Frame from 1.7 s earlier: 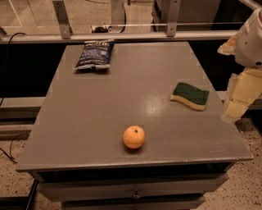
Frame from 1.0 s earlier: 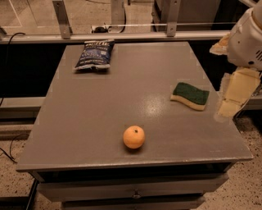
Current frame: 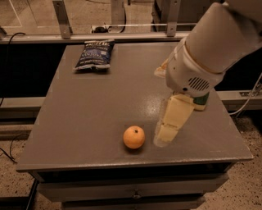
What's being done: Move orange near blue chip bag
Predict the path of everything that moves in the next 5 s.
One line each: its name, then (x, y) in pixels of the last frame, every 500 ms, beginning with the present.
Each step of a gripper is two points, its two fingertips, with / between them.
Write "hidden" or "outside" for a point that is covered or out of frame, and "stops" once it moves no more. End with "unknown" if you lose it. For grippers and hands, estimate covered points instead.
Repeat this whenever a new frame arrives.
orange: (134, 137) (134, 137) (134, 137) (134, 137) (134, 137) (134, 137) (138, 130) (149, 114) (156, 104) (156, 100) (149, 89)
robot gripper: (156, 73)/(160, 144) (144, 83)/(147, 155) (132, 93)/(133, 166) (136, 99)/(137, 168) (138, 102)/(138, 168) (133, 117)/(131, 157) (134, 118)/(132, 144) (144, 104)/(142, 126) (152, 93)/(150, 115) (151, 89)/(150, 112) (145, 79)/(143, 100)

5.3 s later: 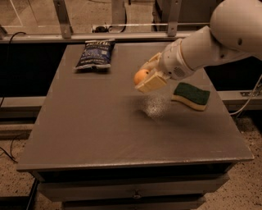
orange: (143, 78) (132, 74) (120, 69) (118, 66) (120, 64) (120, 64) (122, 63) (127, 63) (128, 65) (125, 64) (124, 65)
robot gripper: (140, 70)/(137, 89) (129, 66)/(126, 83) (119, 62)/(115, 77) (117, 59)/(113, 74) (118, 57)/(114, 72) (119, 54)/(114, 73) (123, 46)/(113, 78) (125, 42)/(114, 81) (125, 43)/(114, 82) (133, 41)/(122, 79) (149, 31)/(141, 69)

